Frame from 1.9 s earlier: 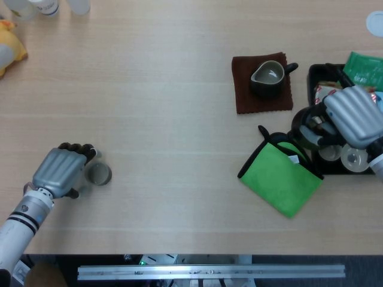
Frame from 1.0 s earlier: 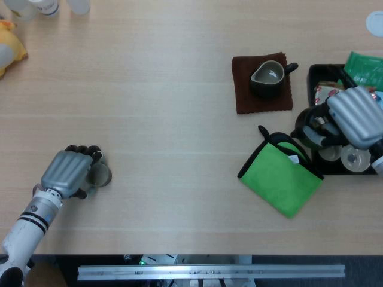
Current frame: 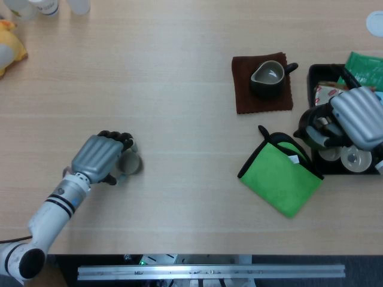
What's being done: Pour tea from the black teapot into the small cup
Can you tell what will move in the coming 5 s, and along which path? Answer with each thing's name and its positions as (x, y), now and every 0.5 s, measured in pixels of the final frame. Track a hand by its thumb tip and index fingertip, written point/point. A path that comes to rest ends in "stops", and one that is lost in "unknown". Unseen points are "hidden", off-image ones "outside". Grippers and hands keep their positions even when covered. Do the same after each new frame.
small grey cup: (129, 163) (160, 160) (174, 152) (181, 151) (184, 150) stops
black teapot: (320, 127) (326, 126) (328, 124) (332, 123) (333, 122) (323, 124) (301, 127) (272, 130) (241, 130) (220, 125) (208, 126)
left robot hand: (123, 178)/(134, 147) (154, 173)/(166, 145) (168, 166)/(180, 138) (175, 165)/(187, 135) (176, 163)/(190, 130) (146, 146)/(160, 107) (86, 140)/(94, 95) (46, 155)/(49, 108) (37, 166)/(38, 118) (37, 170)/(37, 122) (34, 173)/(34, 125)
right robot hand: (308, 128)/(317, 120) (314, 127)/(324, 119) (317, 124)/(326, 117) (320, 123)/(330, 116) (322, 123)/(331, 115) (312, 126)/(321, 118) (288, 131)/(296, 122) (256, 135)/(264, 127) (224, 135)/(231, 127) (202, 132)/(208, 124) (190, 135)/(195, 127)

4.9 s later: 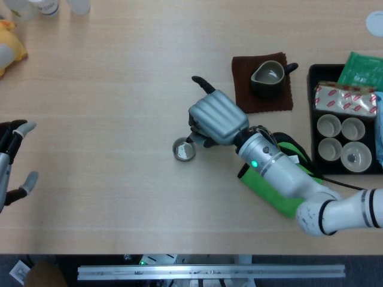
black teapot: (209, 126) (202, 126) (204, 123) (206, 121) (207, 121) (207, 125) (210, 130) (232, 140) (266, 158) (285, 170) (289, 175)
left robot hand: (35, 173)/(35, 124) (34, 174)/(32, 126) (36, 174)/(34, 126) (38, 175)/(36, 127) (39, 177)/(38, 129) (41, 177)/(41, 129) (45, 176)/(46, 128) (47, 173)/(48, 126) stops
right robot hand: (191, 135)/(197, 126) (184, 139)/(189, 130) (185, 137)/(190, 128) (187, 136)/(192, 126) (188, 135)/(193, 126) (188, 138)/(193, 129) (191, 138)/(198, 130) (218, 146)/(227, 137) (256, 165)/(264, 157) (275, 178)/(282, 169) (278, 182)/(284, 174)

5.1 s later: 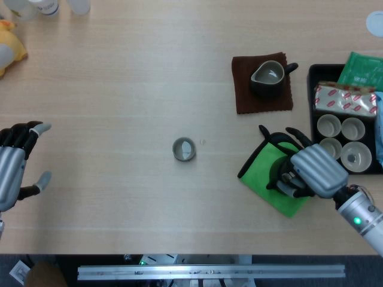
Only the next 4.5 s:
black teapot: (289, 175) (288, 175) (288, 175) (288, 175) (287, 175) (282, 173) stops
left robot hand: (48, 173)/(50, 126) (53, 172)/(55, 126) (54, 172)/(57, 126) (54, 172)/(57, 126) (54, 173)/(56, 126) (54, 173)/(57, 127) (53, 173)/(56, 127) (50, 172)/(53, 125) (43, 166)/(45, 119) (36, 165)/(40, 118)
right robot hand: (278, 183)/(284, 174) (278, 182)/(280, 172) (279, 188)/(279, 170) (282, 192)/(280, 169) (281, 191)/(279, 168) (283, 190)/(283, 167) (285, 184)/(279, 161) (281, 180)/(265, 146) (302, 162)/(283, 119) (342, 147)/(331, 97)

